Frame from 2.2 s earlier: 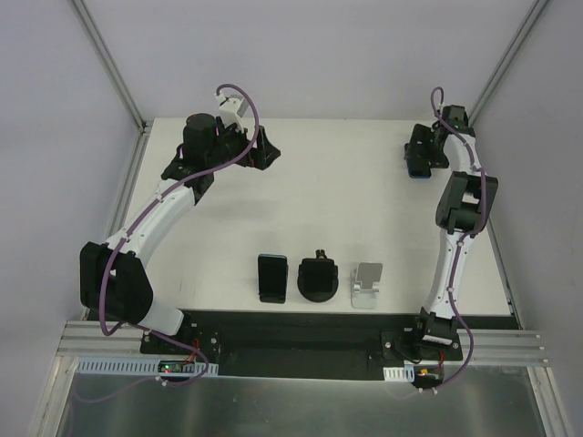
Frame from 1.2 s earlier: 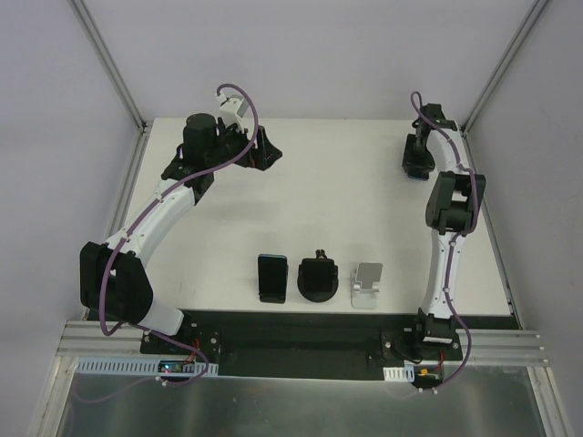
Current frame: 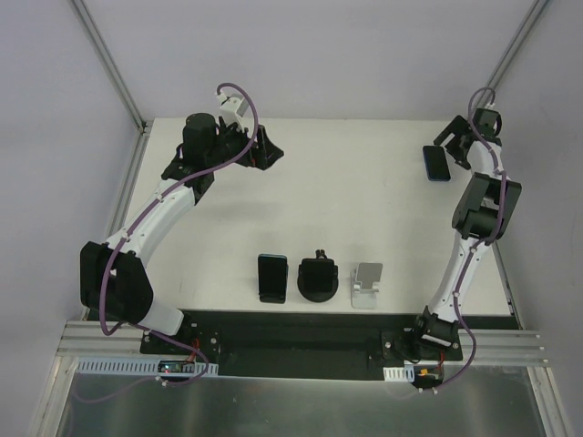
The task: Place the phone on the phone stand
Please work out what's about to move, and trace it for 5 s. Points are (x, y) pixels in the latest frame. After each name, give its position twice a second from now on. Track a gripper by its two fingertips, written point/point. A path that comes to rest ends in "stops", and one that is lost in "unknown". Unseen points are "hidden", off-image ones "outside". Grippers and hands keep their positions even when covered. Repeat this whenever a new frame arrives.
black phone with blue edge: (436, 163) (436, 163) (429, 165) (428, 169) (422, 190) (421, 192) (419, 190) (414, 190) (390, 174) (369, 157) (362, 163)
robot's left gripper: (259, 143)/(283, 151) (261, 144)/(285, 152) (262, 144)/(286, 152) (262, 144)/(286, 152) (263, 144)/(286, 152) (264, 144)/(287, 153) (264, 145)/(287, 153) (276, 146)/(293, 152) (320, 155)/(333, 168) (328, 159)/(341, 173) (339, 166)/(345, 174)
robot's right gripper: (437, 143)/(457, 160) (429, 148)/(449, 164) (417, 162)/(442, 172) (420, 170)/(439, 177) (410, 191)/(432, 199) (409, 191)/(433, 198) (408, 191)/(429, 197) (403, 186)/(420, 197) (386, 166)/(391, 184) (360, 153)/(363, 171) (354, 157)/(356, 175)

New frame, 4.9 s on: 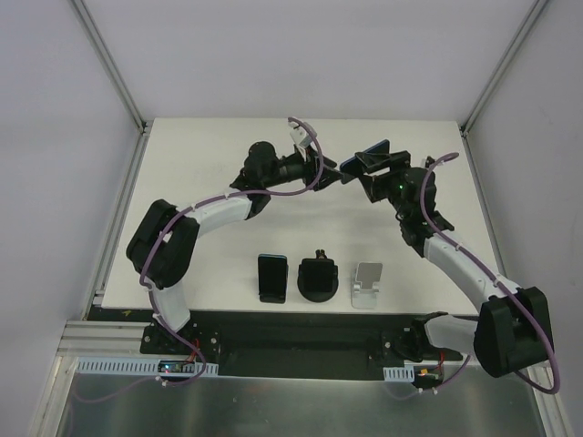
black phone with blue edge: (364, 161) (354, 169) (329, 157) (330, 160) (330, 163) (331, 167) hidden (379, 245) (378, 250) (377, 259) (373, 266)
robot's left gripper: (338, 164)/(344, 173) (341, 172)/(342, 174) (317, 156)/(317, 157) (320, 167)/(321, 167) (318, 169)/(319, 170) (318, 170)/(318, 171) (303, 158)/(311, 170) (263, 137)/(277, 153) (266, 138)/(278, 151) stops
robot's right gripper: (357, 155)/(359, 173) (343, 162)/(348, 181) (342, 195)/(371, 182) (333, 189)/(350, 157) (322, 183)/(330, 150) (324, 181)/(328, 155) (332, 200)/(347, 177) (372, 219)/(400, 218) (356, 250)/(383, 250) (360, 253)/(387, 258) (360, 261)/(387, 264)

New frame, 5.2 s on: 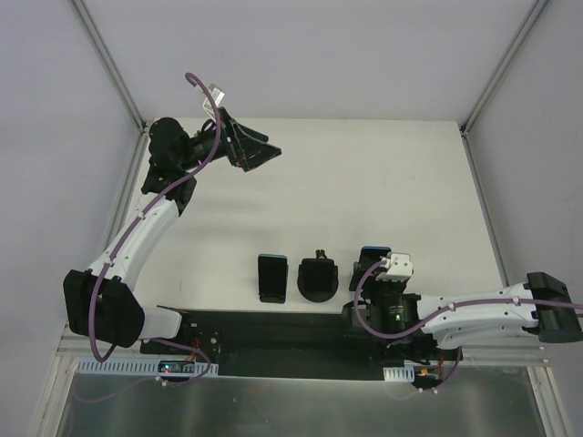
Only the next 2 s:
robot's right gripper: (358, 263)/(384, 264) (356, 263)/(382, 265) (357, 264)/(383, 266) (353, 262)/(387, 265) (359, 247)/(394, 248)

